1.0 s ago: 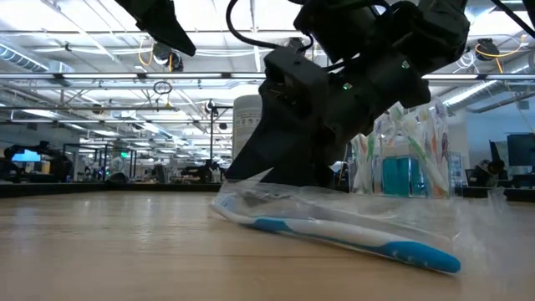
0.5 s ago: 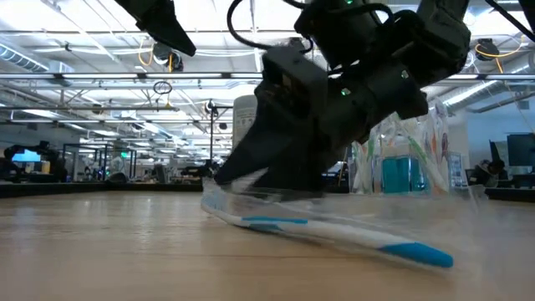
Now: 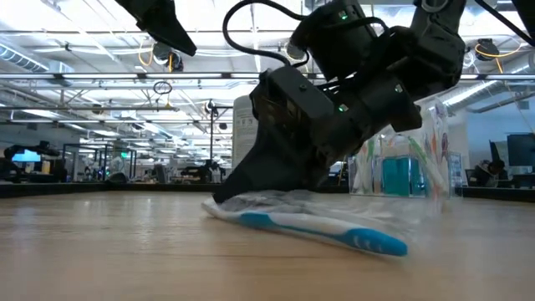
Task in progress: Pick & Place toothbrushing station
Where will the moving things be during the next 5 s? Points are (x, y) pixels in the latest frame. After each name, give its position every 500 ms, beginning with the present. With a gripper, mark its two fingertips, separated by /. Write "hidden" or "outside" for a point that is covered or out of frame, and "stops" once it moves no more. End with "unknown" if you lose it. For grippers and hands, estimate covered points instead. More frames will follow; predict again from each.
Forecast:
wrapped blue and white toothbrush: (309, 223) (365, 182) (389, 86) (420, 77) (425, 127) (423, 134) (421, 140) stops
robot's left gripper: (196, 55)/(197, 52) (196, 55)/(197, 51) (196, 55)/(197, 51) (196, 55)/(197, 51) (196, 55)/(197, 51) (195, 56)/(198, 50) (195, 56)/(198, 50) (193, 57)/(199, 51) (170, 36)/(176, 31) (165, 24)/(157, 10) (164, 48)/(151, 35)
robot's right gripper: (220, 196)/(226, 206) (267, 152)/(267, 152) (368, 39)/(368, 39) (405, 27)/(405, 27) (414, 90)/(414, 90) (407, 93)/(408, 92) (413, 111)/(414, 111) (408, 109)/(414, 107) (405, 65)/(403, 66) outside (509, 7)/(484, 18)

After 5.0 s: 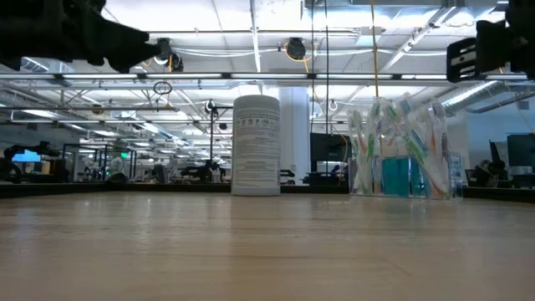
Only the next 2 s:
robot's left gripper: (164, 48)/(151, 35) (149, 42)/(128, 29) (149, 52)/(128, 39) (144, 82)/(127, 69) (142, 89)/(129, 83)
robot's right gripper: (509, 7)/(484, 18) (532, 9)/(502, 21) (503, 33)/(479, 40) stops

